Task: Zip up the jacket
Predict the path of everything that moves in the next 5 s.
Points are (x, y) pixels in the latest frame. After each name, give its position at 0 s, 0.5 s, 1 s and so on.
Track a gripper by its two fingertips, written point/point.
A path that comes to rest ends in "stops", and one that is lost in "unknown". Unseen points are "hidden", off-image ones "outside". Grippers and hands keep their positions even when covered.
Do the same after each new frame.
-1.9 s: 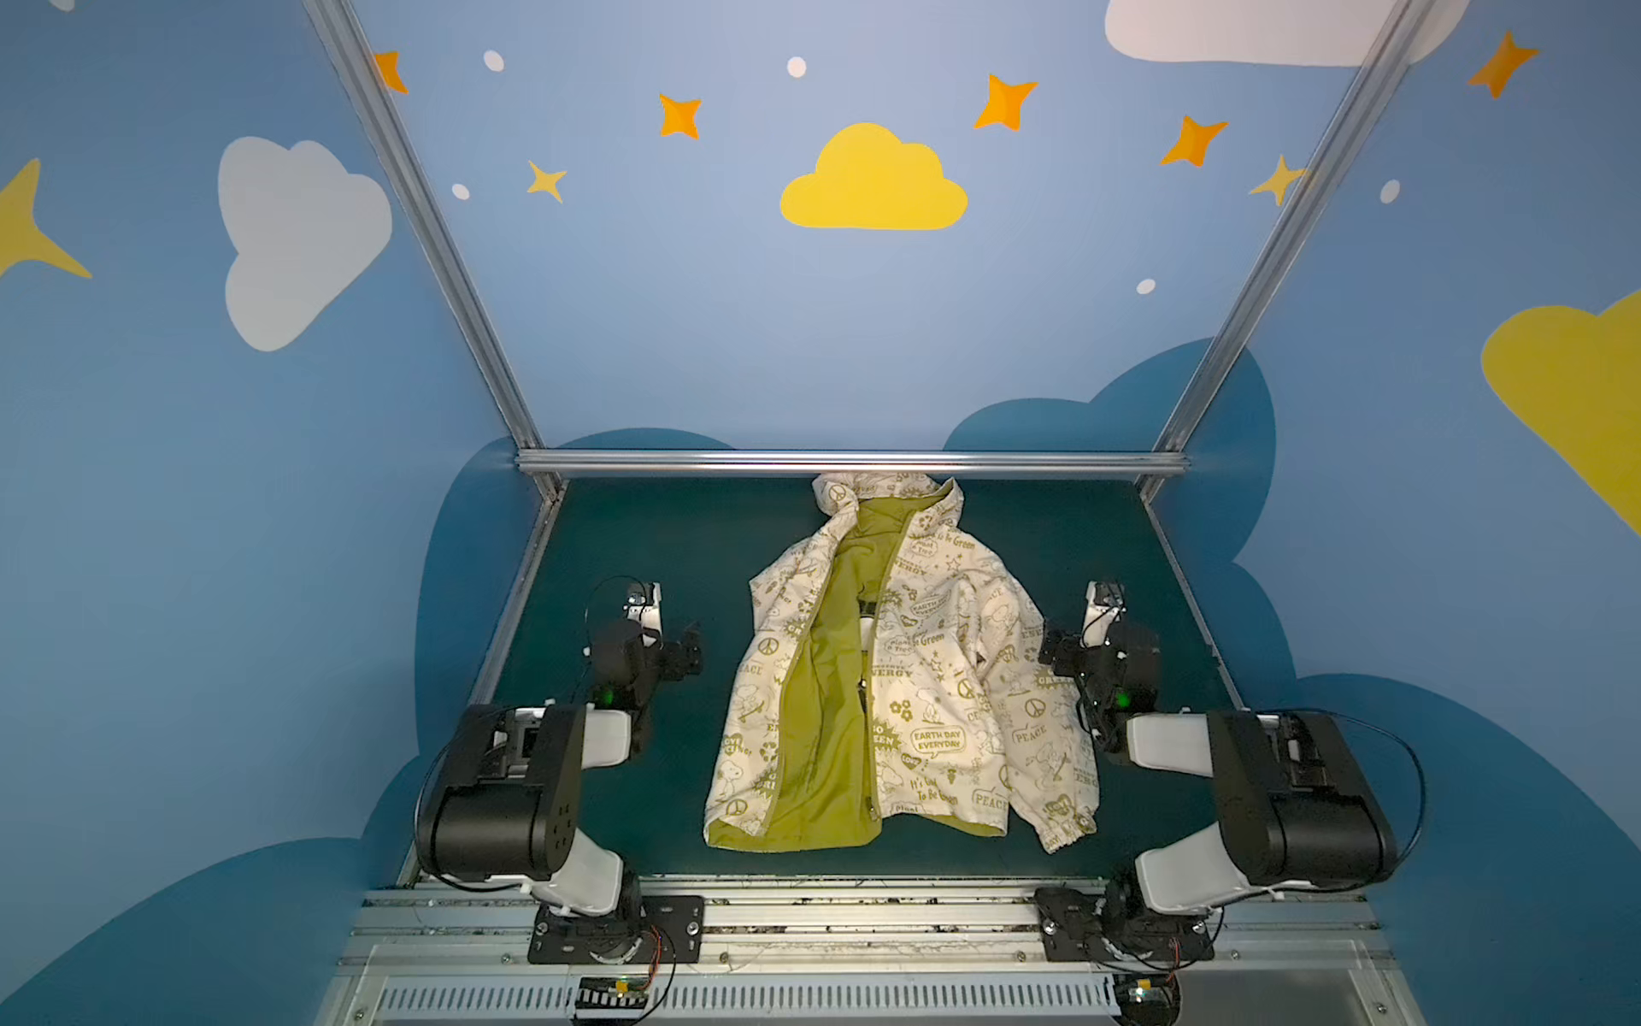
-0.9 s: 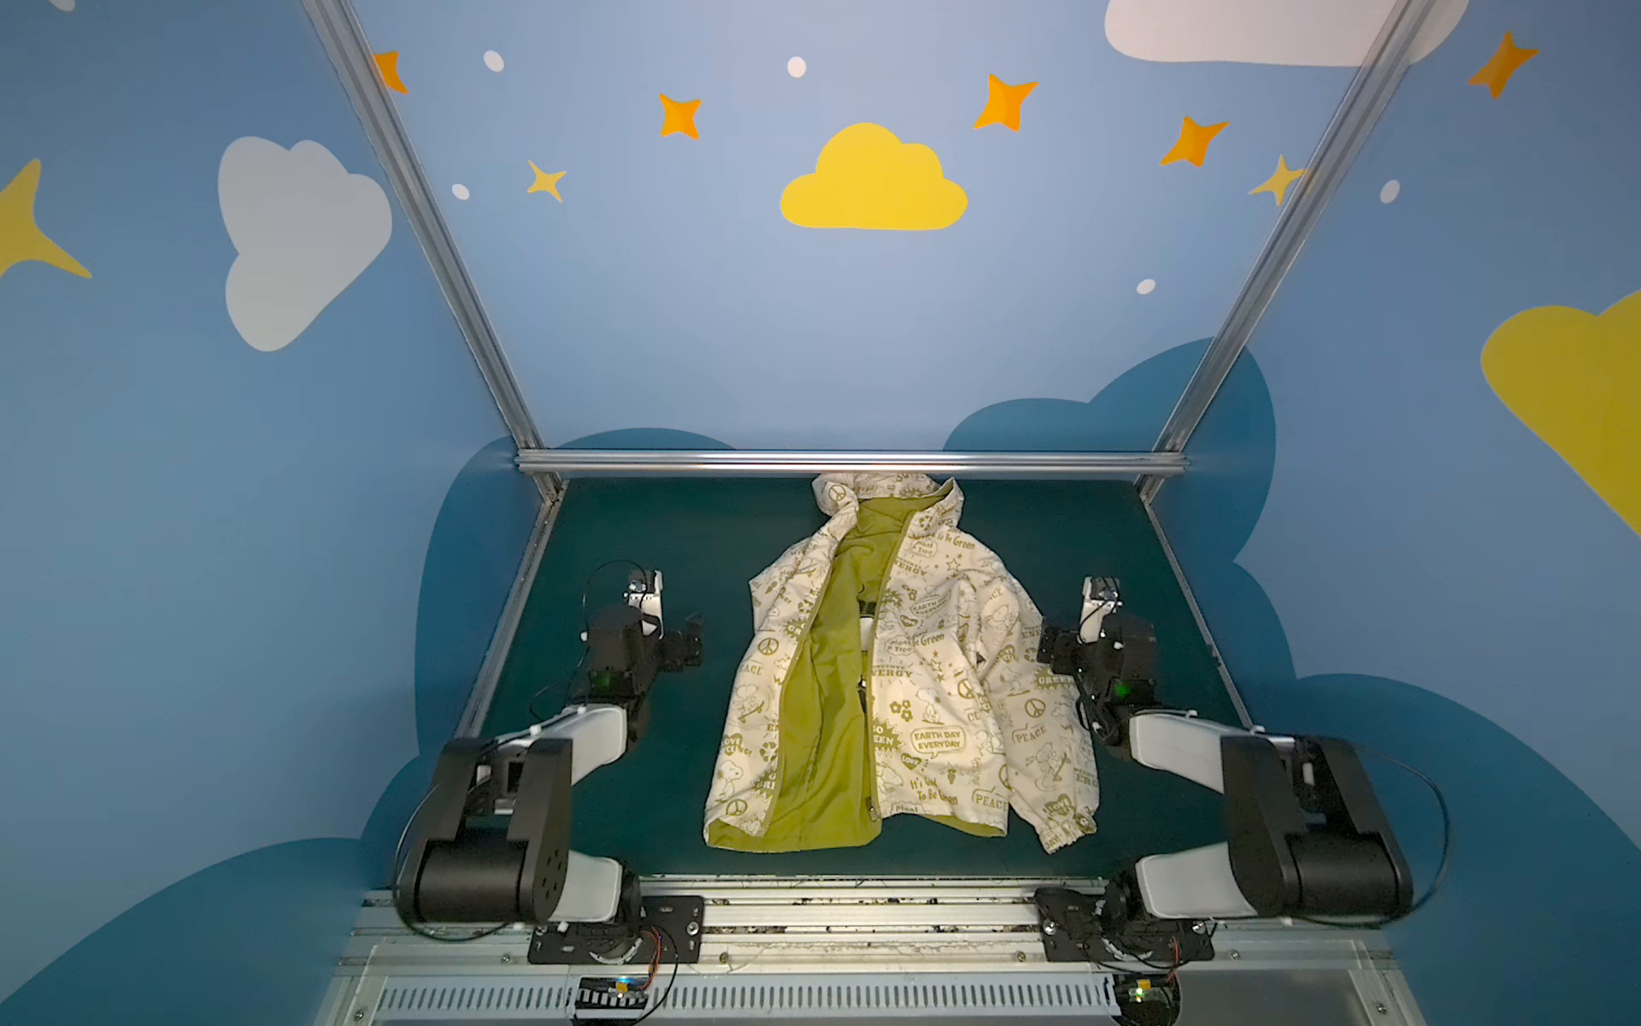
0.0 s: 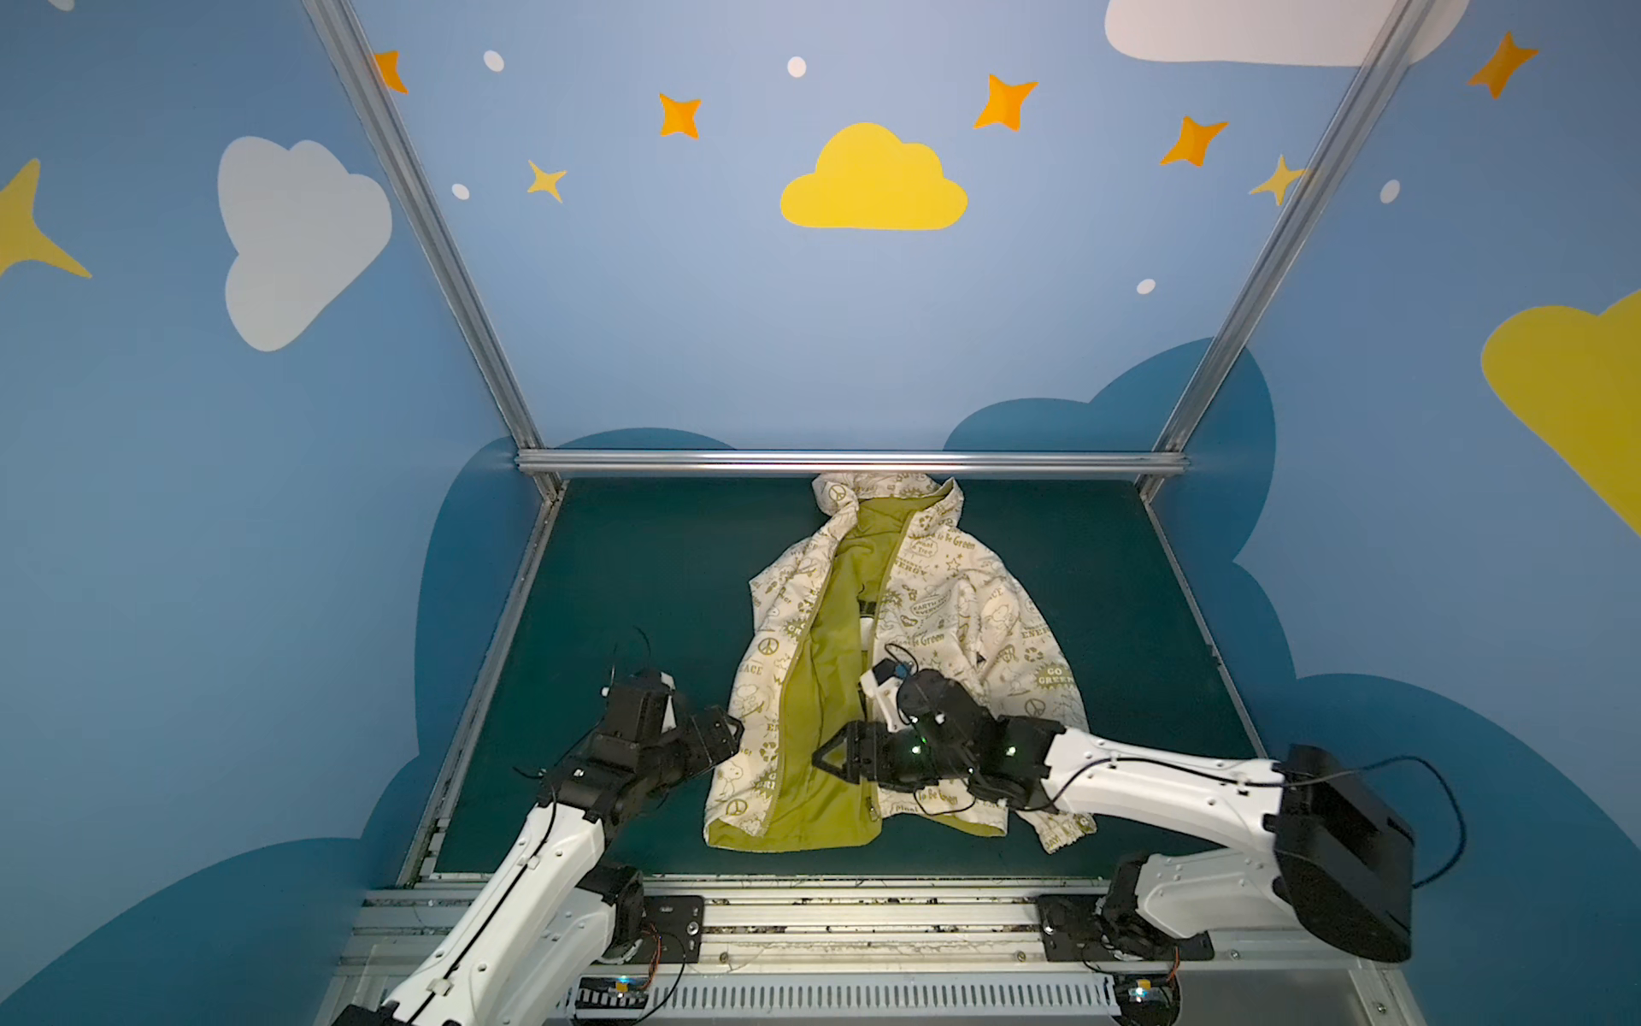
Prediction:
left gripper: (733, 718)/(741, 741) (729, 734)/(741, 750) (727, 735)/(741, 750) (724, 723)/(742, 738) (723, 698)/(745, 712) (724, 684)/(748, 697) (721, 684)/(745, 699) (708, 681)/(735, 698) (709, 688)/(740, 700) (724, 680)/(758, 690) (743, 671)/(778, 677)
right gripper: (815, 754)/(831, 775) (768, 765)/(783, 781) (752, 769)/(764, 781) (746, 766)/(754, 774) (742, 733)/(747, 739) (739, 694)/(743, 702) (736, 695)/(740, 702) (720, 687)/(724, 694) (716, 665)/(718, 673) stops

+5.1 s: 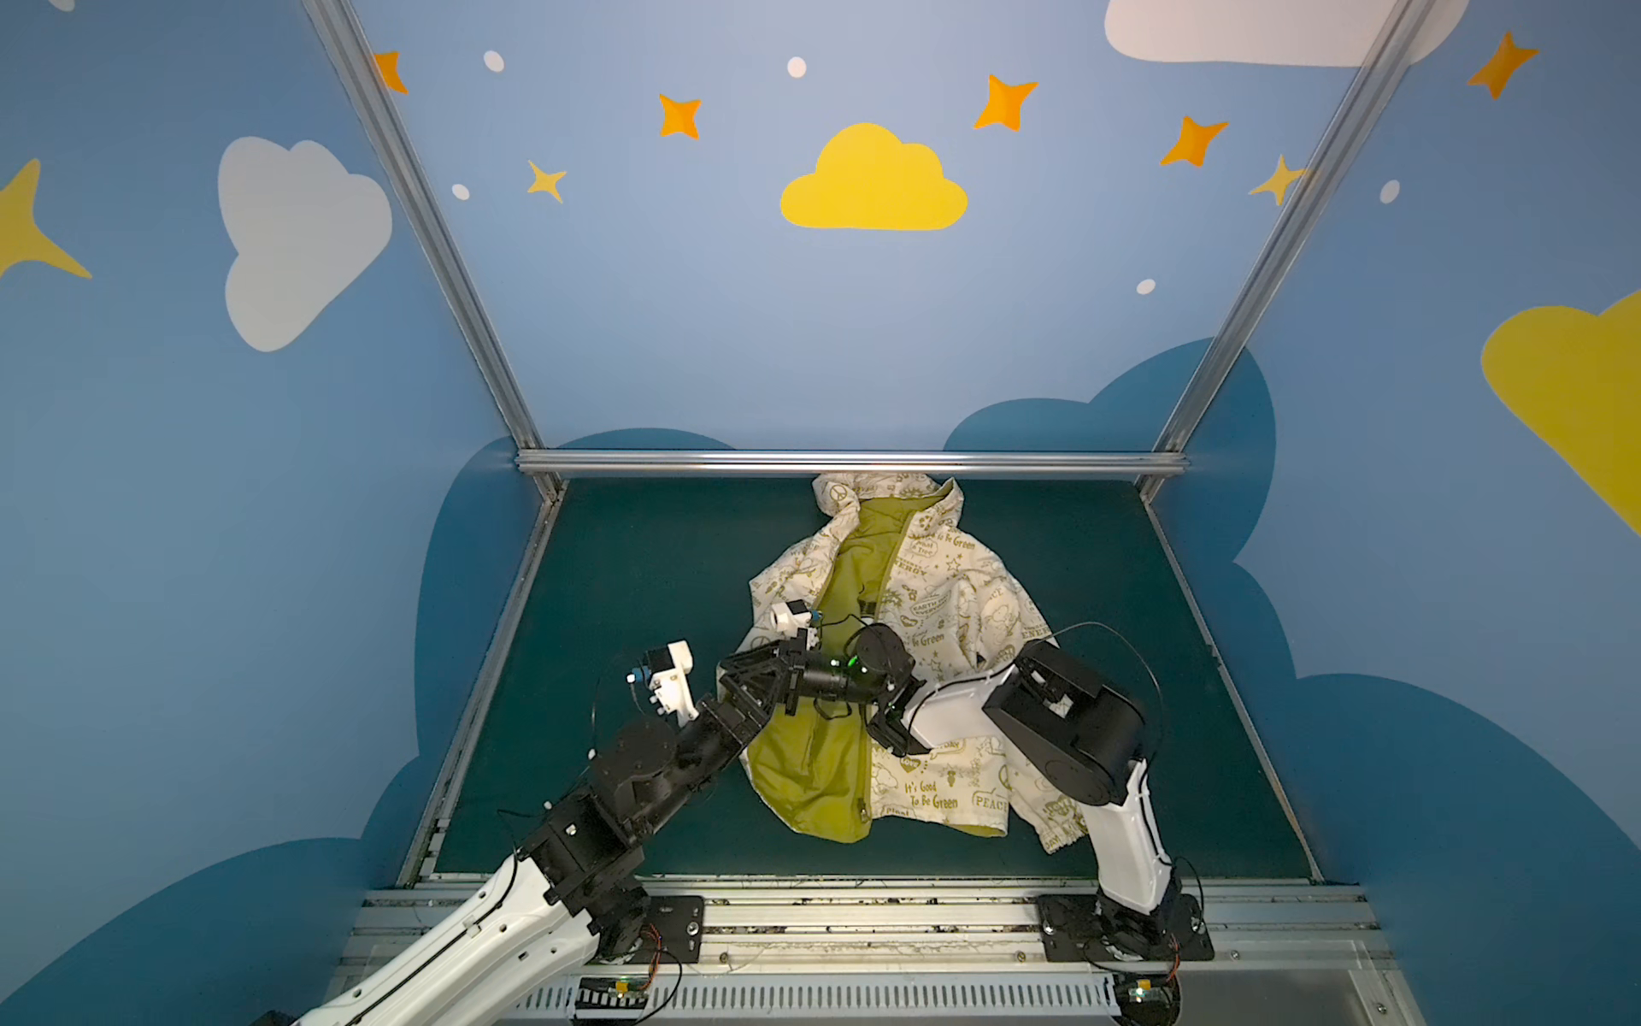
left gripper: (746, 669)/(782, 675) (733, 664)/(759, 682) (756, 662)/(767, 669) (756, 682)/(764, 687) (756, 687)/(764, 693) (772, 705)/(779, 711) (772, 708)/(779, 713) (769, 708)/(777, 713) (767, 708)/(774, 713) (738, 711)/(754, 721) (711, 681)/(726, 693)
right gripper: (721, 662)/(723, 669) (741, 664)/(744, 672) (762, 685)/(764, 693) (777, 682)/(779, 690) (782, 682)/(785, 690) (782, 705)/(785, 713) (777, 693)/(779, 700) (774, 687)/(777, 695) (774, 687)/(777, 695) (754, 654)/(756, 662) (735, 564)/(737, 572)

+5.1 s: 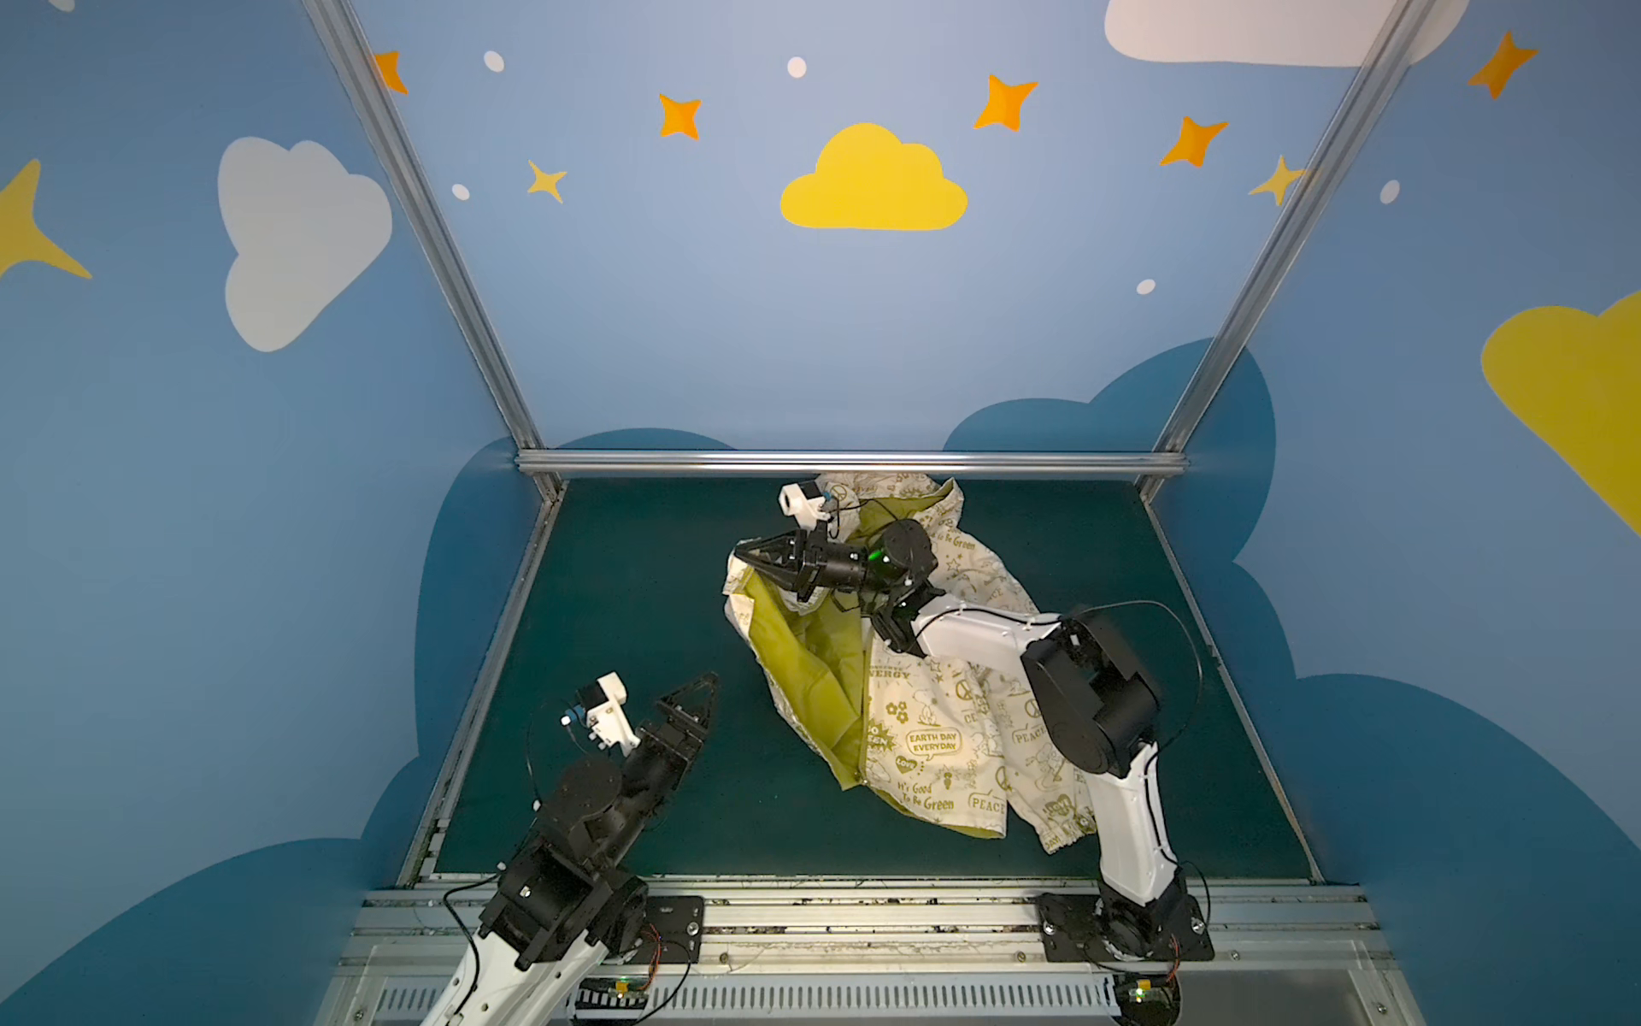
left gripper: (705, 675)/(721, 687) (777, 672)/(792, 680) (777, 682)/(790, 690) (785, 675)/(803, 685) (785, 664)/(803, 675) (771, 650)/(780, 656) (762, 660)/(769, 666) stops
right gripper: (731, 546)/(733, 554) (805, 652)/(808, 659) (800, 654)/(803, 662) (790, 659)/(792, 667) (785, 646)/(787, 654) (790, 652)/(792, 659) (790, 652)/(792, 659) (786, 647)/(789, 655) (771, 634)/(774, 642) (769, 648)/(771, 656) (766, 654)/(769, 662)

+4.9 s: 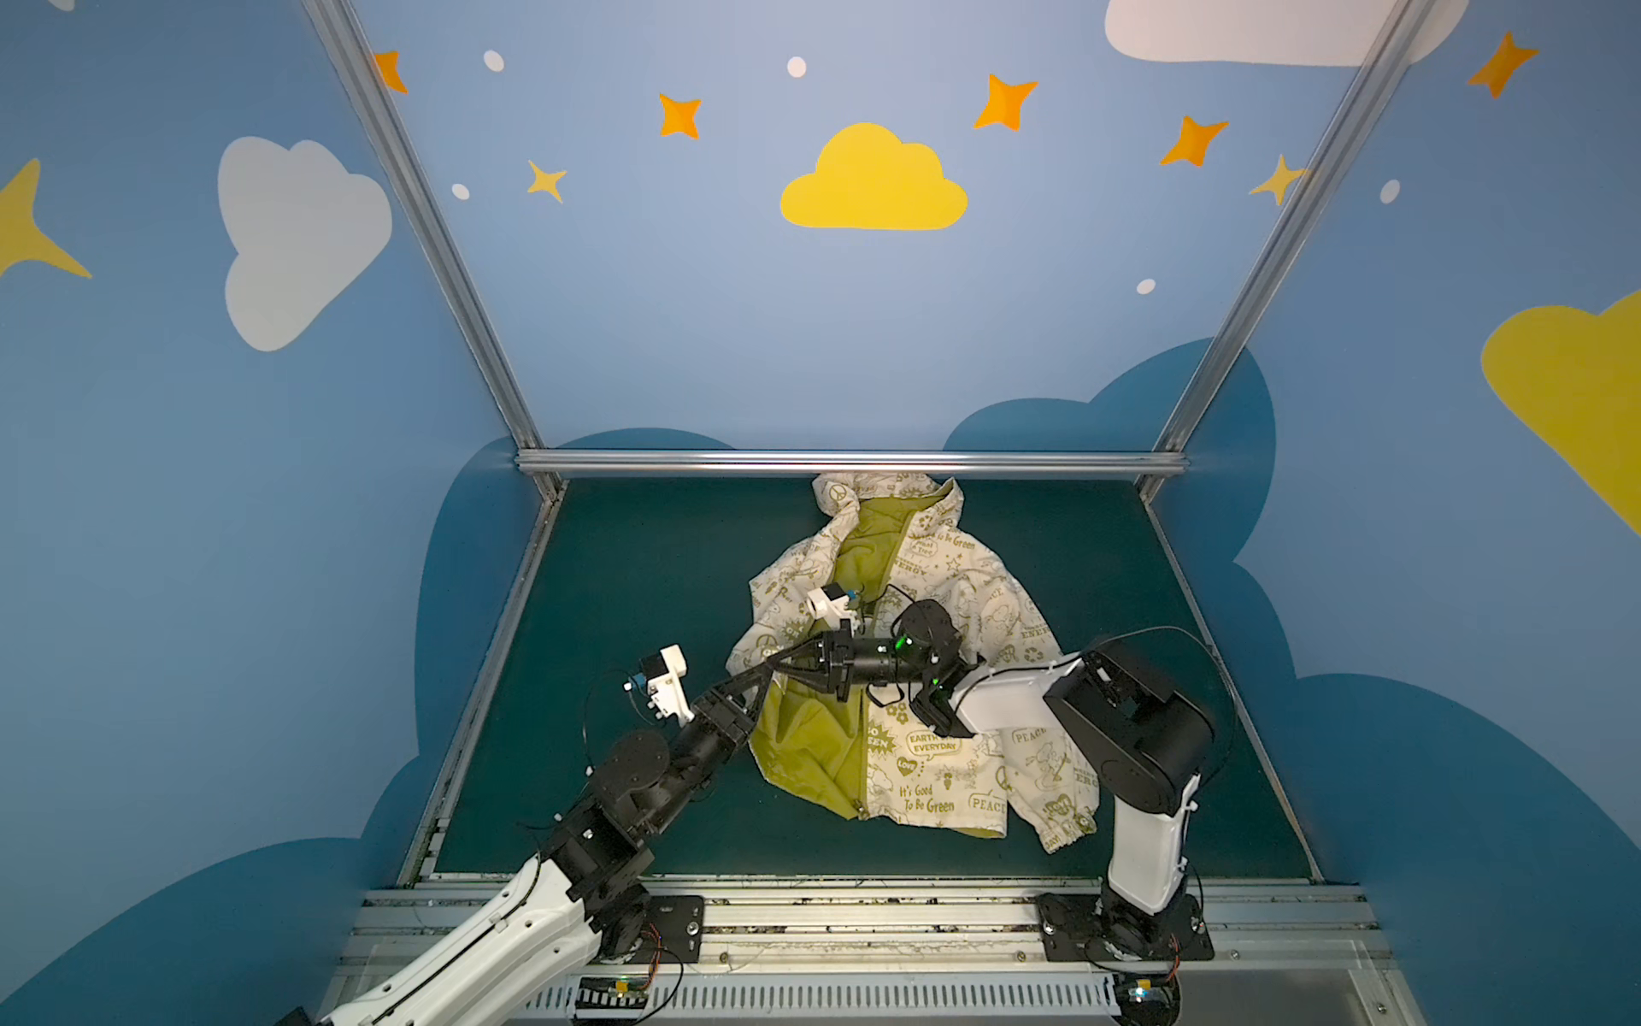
left gripper: (767, 664)/(772, 669) (767, 670)/(772, 675) (765, 677)/(770, 682) (766, 688)/(771, 693) (760, 705)/(765, 711) (755, 716)/(760, 721) (748, 716)/(753, 721) (752, 718)/(757, 723) (779, 694)/(785, 699) (817, 648)/(822, 653) (849, 603)/(854, 608)
right gripper: (767, 654)/(769, 662) (763, 656)/(766, 665) (797, 649)/(807, 668) (850, 715)/(866, 730) (859, 765)/(873, 779) (863, 794)/(875, 806) (868, 789)/(877, 797) (875, 781)/(881, 787) (876, 729)/(881, 734) (877, 666)/(880, 672) (892, 652)/(895, 657)

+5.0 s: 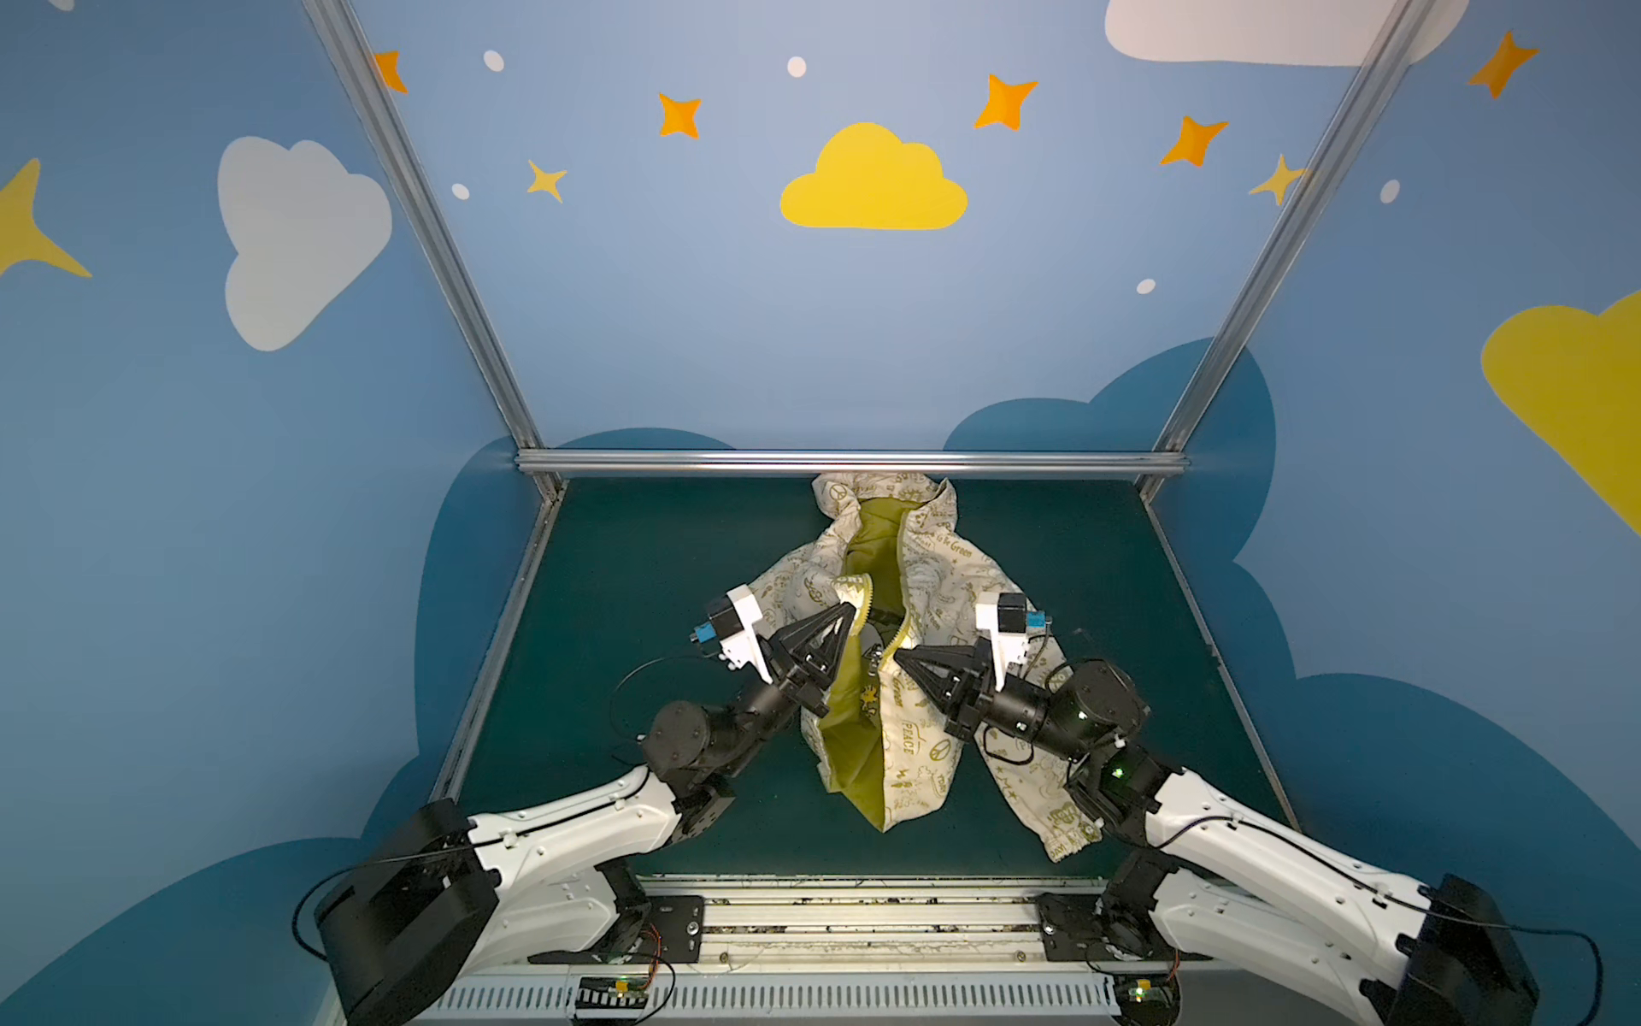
right gripper: (892, 652)/(895, 657) (874, 623)/(877, 628) (867, 618)/(869, 623) (871, 614)/(873, 619) (874, 613)/(877, 618) (872, 613)/(874, 618) (869, 613)/(872, 618) (873, 608)/(875, 613) (874, 604)/(876, 610) stops

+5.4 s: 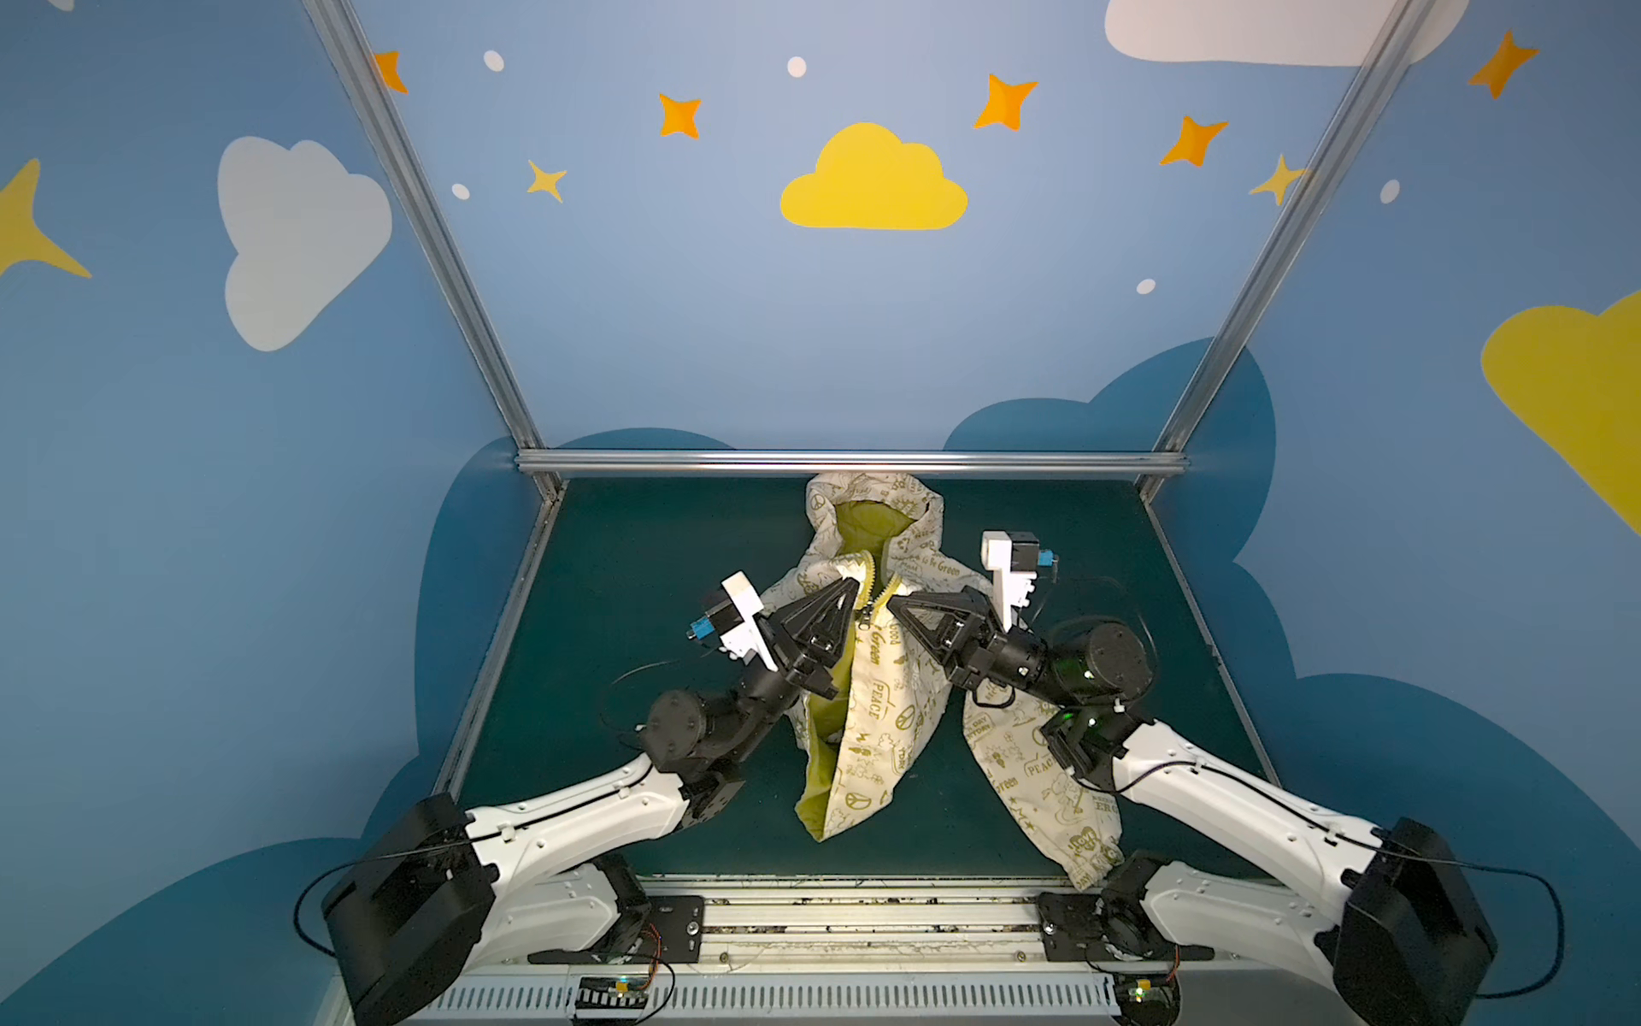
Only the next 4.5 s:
left gripper: (854, 577)/(859, 582) (856, 581)/(861, 586) (859, 583)/(864, 588) (865, 586)/(870, 591) (874, 589)/(879, 594) (867, 578)/(872, 583) (856, 573)/(862, 581) (854, 591)/(862, 601) (852, 610)/(855, 623) (849, 611)/(852, 624)
right gripper: (887, 598)/(887, 605) (891, 596)/(891, 603) (895, 598)/(892, 603) (898, 596)/(898, 602) (907, 593)/(905, 599) (900, 577)/(897, 584) (889, 565)/(884, 573) (922, 579)/(917, 587) (928, 606)/(912, 641) (886, 635)/(875, 671)

